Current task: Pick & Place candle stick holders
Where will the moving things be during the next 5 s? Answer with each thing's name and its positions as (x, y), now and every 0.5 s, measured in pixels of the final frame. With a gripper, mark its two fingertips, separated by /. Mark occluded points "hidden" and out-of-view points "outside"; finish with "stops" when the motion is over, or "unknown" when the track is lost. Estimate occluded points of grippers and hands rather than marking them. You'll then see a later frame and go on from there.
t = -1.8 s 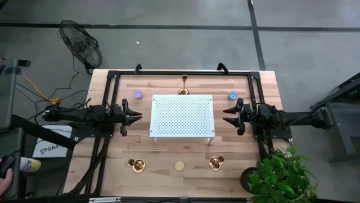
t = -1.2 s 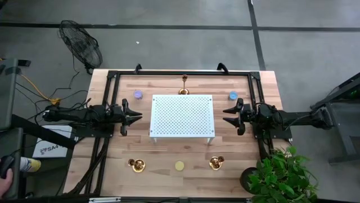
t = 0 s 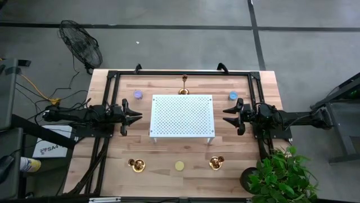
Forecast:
robot's left gripper: (142, 115)/(142, 117) (142, 115)/(142, 117) (139, 105)/(139, 107) (138, 89)/(140, 91) (148, 83)/(149, 85) (158, 74)/(162, 79) (172, 68)/(176, 74) (180, 68)/(183, 74) (177, 70)/(178, 76) (173, 75)/(172, 81) (174, 76)/(174, 82)

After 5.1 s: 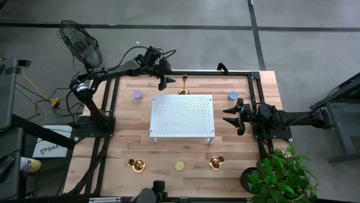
gold candlestick holder: (184, 87) (184, 87) (184, 87) (184, 87) (184, 87) (184, 87) (184, 85) (184, 76) (187, 77) (194, 83) (200, 88)
robot's left gripper: (176, 76)/(176, 82) (180, 74)/(181, 80) (185, 80)/(184, 86) (186, 78)/(186, 84) (188, 79)/(188, 83) (187, 79)/(188, 82) (188, 77)/(188, 80) (186, 68)/(186, 71) (187, 57)/(187, 60) (197, 70)/(196, 74) (206, 76)/(206, 80)

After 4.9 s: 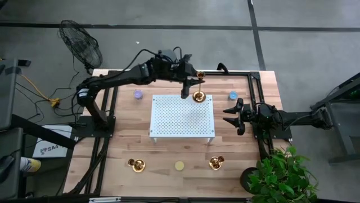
gold candlestick holder: (200, 89) (202, 88) (203, 92) (203, 95) stops
robot's left gripper: (205, 76)/(205, 80) (207, 72)/(208, 75) (209, 82)/(210, 86) (209, 84)/(209, 88) (209, 84)/(209, 90) (209, 83)/(209, 90) (207, 80)/(208, 93) (190, 85)/(189, 98) (168, 77)/(169, 91) (159, 71)/(159, 84) (157, 68)/(159, 79)
robot's right gripper: (222, 118)/(222, 112) (222, 118)/(222, 112) (222, 118)/(222, 112) (222, 118)/(222, 112) (222, 118)/(222, 112) (222, 118)/(222, 112) (222, 118)/(222, 112) (222, 118)/(222, 112) (222, 118)/(222, 112) (223, 111)/(224, 106) (227, 100)/(229, 96)

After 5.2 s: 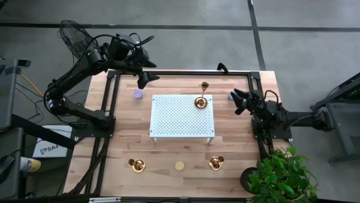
robot's left gripper: (156, 67)/(159, 77) (159, 70)/(162, 80) (152, 69)/(155, 80) (150, 72)/(153, 83) stops
robot's right gripper: (230, 92)/(234, 89) (238, 90)/(244, 89) (229, 101)/(234, 100) (230, 103)/(236, 101) (232, 103)/(237, 98) (234, 101)/(235, 95) (232, 103)/(233, 96) (233, 103)/(234, 97) (234, 100)/(234, 99) (235, 100)/(235, 100) (234, 102)/(234, 102)

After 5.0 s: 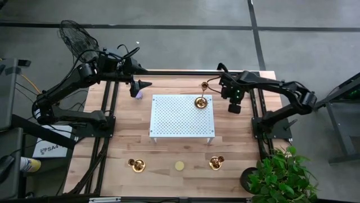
blue candle: hidden hidden (240, 119) (225, 124) (209, 129) (196, 133) (191, 133) (187, 136) (185, 140) stops
robot's left gripper: (149, 72)/(152, 83) (149, 72)/(152, 83) (155, 77)/(156, 88) (162, 98)/(159, 108) (170, 106)/(164, 117) (172, 109)/(165, 119) (178, 110)/(171, 124) (183, 120)/(175, 132) (183, 126)/(174, 137) stops
robot's right gripper: (234, 102)/(234, 102) (241, 107)/(241, 107) (243, 123)/(243, 123) (240, 134)/(240, 134) (221, 134)/(221, 134) (199, 133)/(199, 133) (192, 134)/(192, 134) (193, 138)/(193, 138) (191, 144)/(191, 144) stops

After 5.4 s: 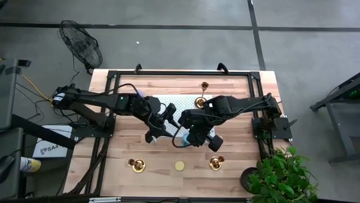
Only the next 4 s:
blue candle: (188, 139) hidden (187, 133) (186, 132) (183, 131) (183, 131) (184, 130) (184, 129) (186, 117)
robot's left gripper: (180, 129)/(173, 136) (178, 127)/(173, 135) (180, 124)/(177, 133) (185, 128)/(180, 139) (187, 126)/(181, 139) (186, 128)/(182, 137) (186, 127)/(182, 136) (186, 127)/(183, 136) (187, 112)/(187, 122)
robot's right gripper: (193, 141)/(193, 141) (193, 134)/(193, 134) (193, 134)/(193, 134) (192, 133)/(192, 133) (189, 131)/(189, 131) (189, 131)/(189, 131) (190, 131)/(190, 131) (192, 133)/(188, 129) (197, 129)/(195, 121)

